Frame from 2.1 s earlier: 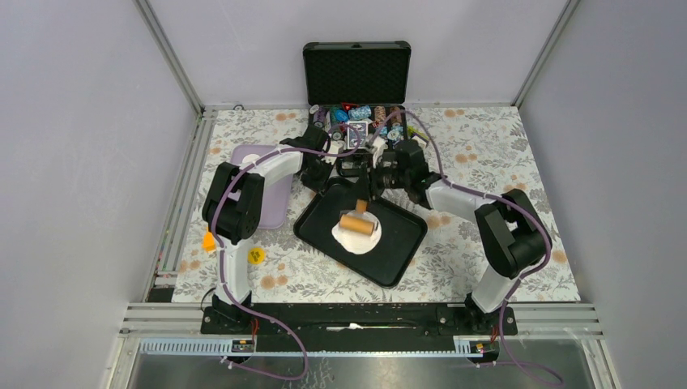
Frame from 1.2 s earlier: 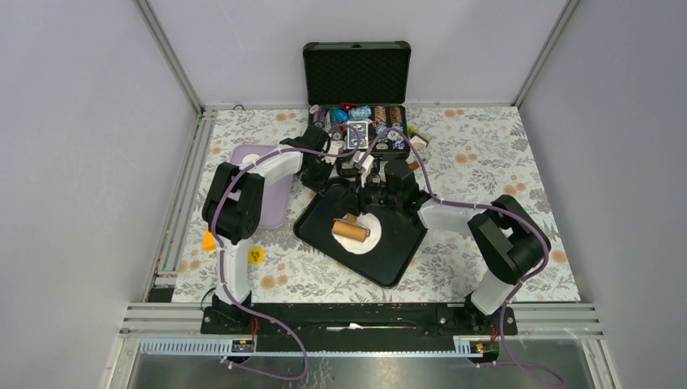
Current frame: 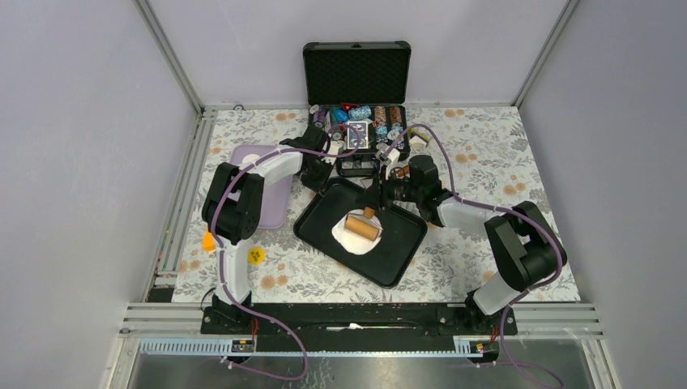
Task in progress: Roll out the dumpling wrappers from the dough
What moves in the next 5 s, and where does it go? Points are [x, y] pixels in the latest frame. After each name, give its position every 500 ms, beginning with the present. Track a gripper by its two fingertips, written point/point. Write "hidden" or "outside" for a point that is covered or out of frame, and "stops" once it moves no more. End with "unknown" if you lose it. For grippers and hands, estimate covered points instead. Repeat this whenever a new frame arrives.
wooden dough roller: [364, 222] [360, 238] [370, 222] [368, 234] [365, 244] [361, 222] [355, 231] [353, 233] [359, 238] [362, 226] [358, 234]
robot's right gripper: [357, 202]/[361, 197] [349, 217]/[352, 212] [362, 199]/[365, 196] [361, 212]/[365, 208] [356, 220]/[358, 216] [353, 198]/[357, 194] [342, 213]/[345, 208] [340, 217]/[342, 212] [340, 227]/[342, 222] [351, 201]/[355, 198] [339, 226]/[342, 221]

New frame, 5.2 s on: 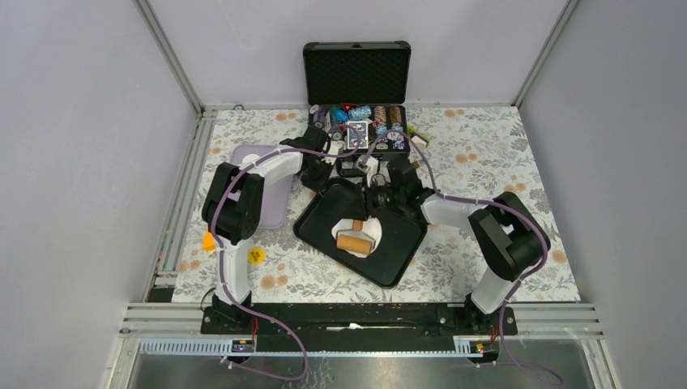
wooden dough roller: [355, 237] [358, 225] [360, 221] [361, 221] [360, 228] [361, 231] [363, 230] [362, 230] [360, 232] stops
robot's right gripper: [343, 215]/[346, 211] [346, 201]/[350, 197] [348, 196]/[353, 192] [344, 209]/[348, 205] [356, 199]/[360, 195] [349, 214]/[353, 210] [364, 193]/[369, 190] [348, 214]/[352, 210] [360, 195]/[365, 192] [346, 214]/[350, 210] [345, 217]/[348, 213]

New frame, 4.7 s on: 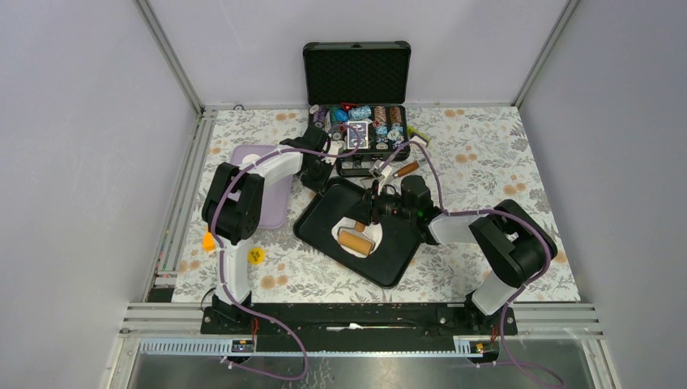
wooden dough roller: [356, 236] [359, 231] [362, 226] [364, 219] [359, 222] [354, 229] [356, 228] [358, 229] [358, 231] [363, 227] [368, 224]
robot's right gripper: [345, 215]/[349, 211] [343, 219]/[346, 215] [357, 196]/[361, 193] [344, 216]/[348, 211] [352, 192]/[356, 189] [338, 212]/[342, 207] [356, 191]/[361, 188] [340, 221]/[344, 216] [357, 198]/[362, 195] [348, 214]/[351, 210] [363, 197]/[368, 194]

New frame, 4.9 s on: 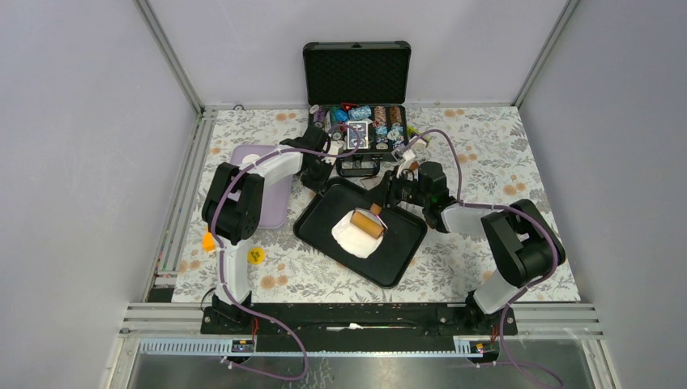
wooden dough roller: [369, 220] [357, 249] [372, 240] [385, 219] [380, 227] [375, 237] [372, 233] [366, 215] [364, 223] [363, 230] [362, 232]
robot's right gripper: [364, 195]/[369, 193] [344, 227]/[348, 222] [366, 213]/[370, 210] [380, 192]/[385, 191] [374, 198]/[379, 195] [355, 213]/[358, 208] [358, 203]/[361, 199] [352, 195]/[355, 193] [349, 203]/[353, 200] [347, 207]/[351, 203] [345, 212]/[348, 208]

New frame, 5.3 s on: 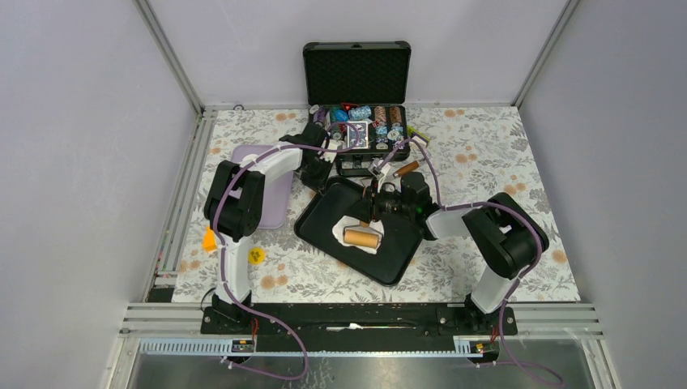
wooden dough roller: [362, 233] [363, 241] [369, 216] [380, 197] [379, 198] [378, 199] [372, 201] [352, 204] [345, 211] [345, 218] [352, 220]
robot's left gripper: [322, 193]/[322, 193] [321, 193]/[322, 194] [308, 188]/[331, 197] [313, 153]/[333, 168] [353, 188]/[365, 204] [366, 198]/[369, 201] [369, 198]/[370, 198] [336, 208]/[336, 208] [336, 214]/[336, 214] [337, 220]/[337, 220] [300, 182]/[319, 194]
robot's right gripper: [346, 215]/[349, 211] [345, 232]/[347, 228] [347, 193]/[349, 189] [367, 171]/[368, 167] [368, 167]/[369, 165] [367, 167]/[368, 165] [364, 171]/[365, 169] [371, 184]/[374, 169] [364, 210]/[363, 196] [359, 211]/[358, 204] [366, 208]/[367, 201]

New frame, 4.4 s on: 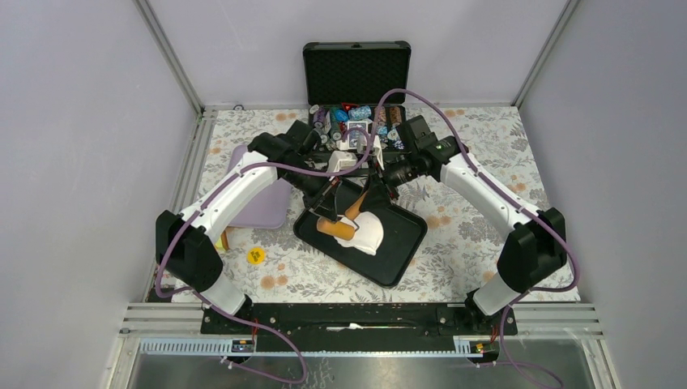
wooden dough roller: [343, 218] [352, 220] [354, 215] [350, 222] [351, 234] [351, 237] [350, 232] [349, 225] [352, 230] stops
robot's left gripper: [337, 219]/[337, 219] [311, 187]/[327, 201] [291, 191]/[314, 198] [300, 196]/[317, 201] [312, 202]/[313, 202] stops
robot's right gripper: [359, 209]/[358, 203] [364, 210]/[365, 202] [362, 211]/[364, 202] [355, 223]/[354, 213] [359, 236]/[357, 226] [362, 241]/[361, 230] [363, 240]/[363, 230] [365, 229]/[366, 219] [370, 239]/[371, 229] stops

